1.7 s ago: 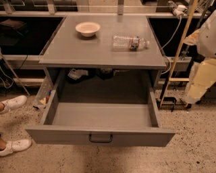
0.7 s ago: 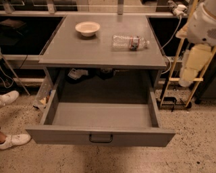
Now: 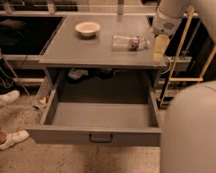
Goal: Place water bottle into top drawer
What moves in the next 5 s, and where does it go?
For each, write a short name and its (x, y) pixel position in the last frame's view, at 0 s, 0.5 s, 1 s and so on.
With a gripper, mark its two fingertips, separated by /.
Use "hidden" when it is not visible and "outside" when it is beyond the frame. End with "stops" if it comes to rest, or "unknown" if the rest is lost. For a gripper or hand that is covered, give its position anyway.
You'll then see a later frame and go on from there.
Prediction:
yellow-fingered robot gripper: (156, 65)/(154, 51) (147, 60)/(145, 47) (142, 56)/(139, 43) (138, 52)/(136, 41) (134, 49)/(132, 39) (129, 51)/(128, 38) (124, 51)/(123, 38) (121, 57)/(121, 42) (120, 57)/(120, 43) (120, 57)/(120, 44) (120, 56)/(120, 47)

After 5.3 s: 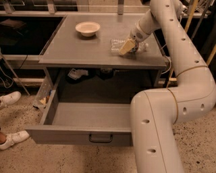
clear plastic water bottle: (129, 46) (142, 31) (147, 23) (145, 22) (137, 20) (127, 22) (126, 17) (123, 12) (122, 10) (122, 4) (120, 4)
yellow-fingered robot gripper: (120, 54)/(120, 47) (133, 39)/(132, 32) (136, 32)/(135, 25) (134, 30)/(133, 23) (126, 29)/(126, 22) (116, 29)/(116, 22) (114, 24)/(114, 18) (109, 18)/(111, 11) (108, 15)/(109, 9) (108, 7)/(110, 1) (106, 6)/(109, 0)

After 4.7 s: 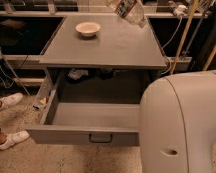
clear plastic water bottle: (120, 3) (120, 4) (121, 4) (122, 2) (124, 1) (128, 1) (131, 0) (132, 1) (121, 25) (109, 56) (107, 77)
yellow-fingered robot gripper: (106, 5)/(109, 0) (106, 6)/(109, 1) (107, 7)/(109, 1) (108, 7)/(111, 0) (109, 6)/(112, 0) (113, 6)/(116, 0) (114, 0)/(117, 0) (114, 2)/(118, 0) (104, 29)/(110, 23) (94, 60)/(101, 52) (93, 80)/(100, 74)

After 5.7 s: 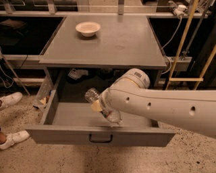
clear plastic water bottle: (103, 106) (103, 104) (103, 100) (104, 107) (104, 110) (105, 109) (105, 109) (105, 110) (108, 109) stops
yellow-fingered robot gripper: (92, 108)/(98, 103) (92, 106)/(98, 101) (93, 103)/(98, 98) (94, 110)/(99, 105) (94, 113)/(99, 107) (94, 113)/(101, 106) (93, 114)/(103, 103) (91, 115)/(104, 100) (91, 114)/(104, 97) (95, 100)/(108, 86) (98, 92)/(111, 77)

